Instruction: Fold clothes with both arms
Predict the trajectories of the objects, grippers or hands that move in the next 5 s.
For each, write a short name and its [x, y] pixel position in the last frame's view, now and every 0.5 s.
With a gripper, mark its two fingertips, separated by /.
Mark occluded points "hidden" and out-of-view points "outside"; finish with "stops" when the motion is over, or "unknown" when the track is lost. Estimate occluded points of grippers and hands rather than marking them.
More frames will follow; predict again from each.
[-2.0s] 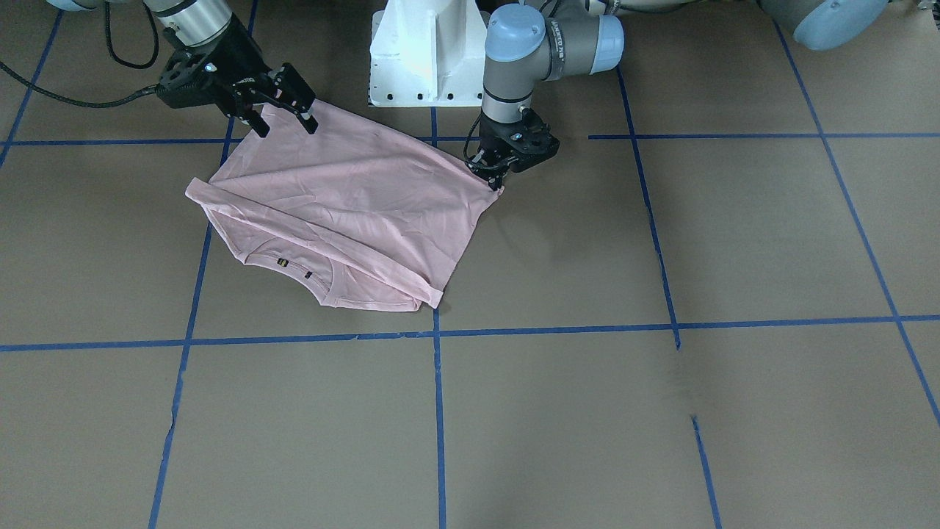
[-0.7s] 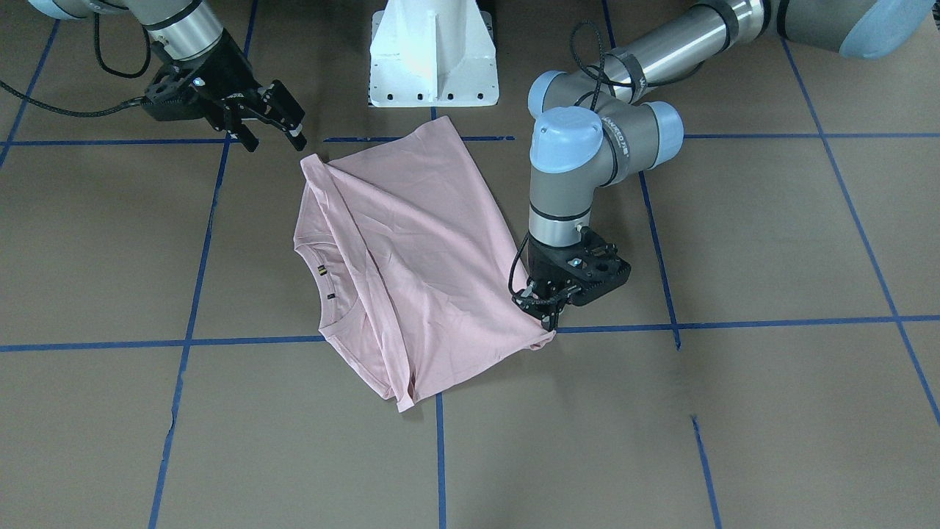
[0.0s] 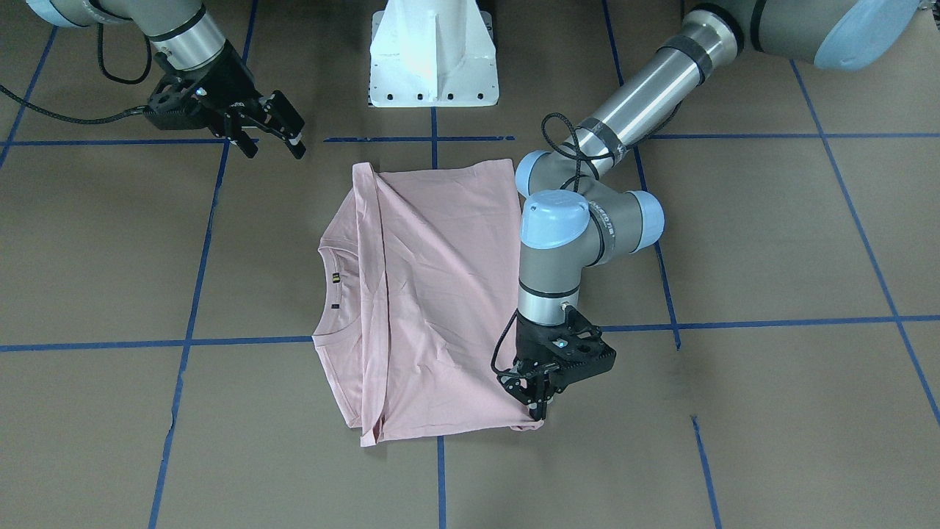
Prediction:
robot's left gripper: [536, 419]/[536, 419] [555, 427]/[533, 433] [558, 362]/[509, 376] [555, 233]/[515, 252] [534, 170]/[501, 192] [529, 165]/[498, 187] [521, 172]/[503, 185] [509, 177]/[508, 178] stops
robot's right gripper: [301, 156]/[257, 155] [302, 157]/[258, 157] [305, 159]/[260, 159] [305, 163]/[260, 162] [306, 162]/[262, 162] [306, 163]/[261, 162] [305, 163]/[260, 162] [305, 163]/[260, 163] [308, 166]/[263, 164] [347, 181]/[303, 171] [373, 191]/[330, 179]

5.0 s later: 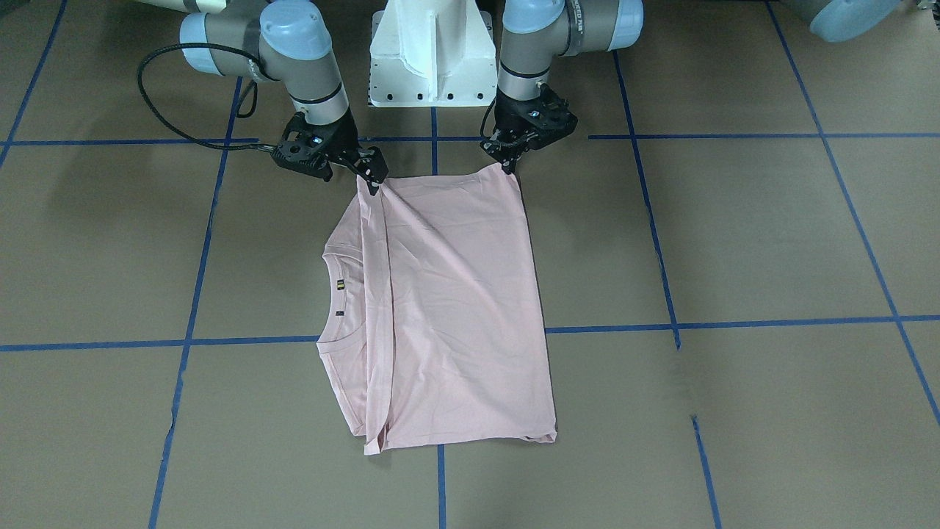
pink t-shirt: [441, 310] [441, 310] [441, 310] [441, 310] [441, 310] [441, 310] [441, 310] [440, 309] [440, 300] [442, 277] [444, 254]
robot's left gripper: [508, 175]/[507, 175] [508, 175]/[508, 176] [508, 176]/[508, 176] [509, 176]/[509, 177] [509, 177]/[509, 177] [509, 177]/[508, 177] [509, 177]/[508, 177] [509, 177]/[509, 178] [509, 176]/[508, 176] [504, 157]/[503, 158] [512, 108]/[512, 108]
robot's right gripper: [374, 192]/[332, 180] [381, 198]/[339, 185] [380, 199]/[340, 186] [372, 197]/[357, 193] [374, 197]/[355, 192] [375, 197]/[353, 191] [373, 199]/[353, 192] [364, 196]/[363, 196] [365, 193]/[364, 193] [366, 181]/[364, 181] [360, 142]/[358, 142]

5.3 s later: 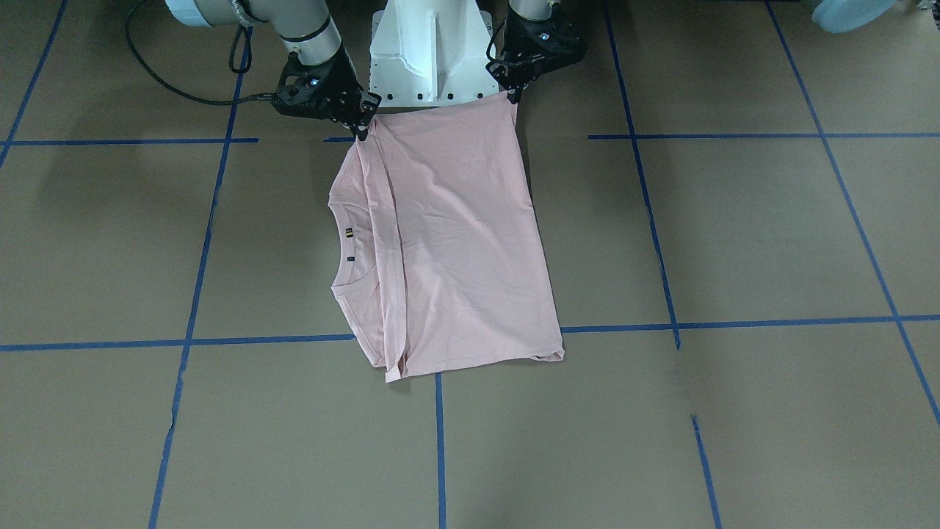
pink t-shirt: [445, 240] [448, 264] [450, 289] [449, 299] [447, 306] stops
robot's left gripper: [514, 110]/[514, 110] [521, 152]/[521, 152] [529, 213]/[529, 213] [582, 343]/[578, 345] [623, 365]/[590, 383] [682, 371]/[632, 389] [843, 356]/[779, 362] outside/[912, 290] outside outside outside
robot's right gripper: [367, 140]/[366, 140] [375, 175]/[373, 175] [382, 242]/[380, 241] [387, 362]/[380, 359] [381, 427]/[329, 409] [284, 437]/[219, 422] [78, 341]/outside outside outside outside outside

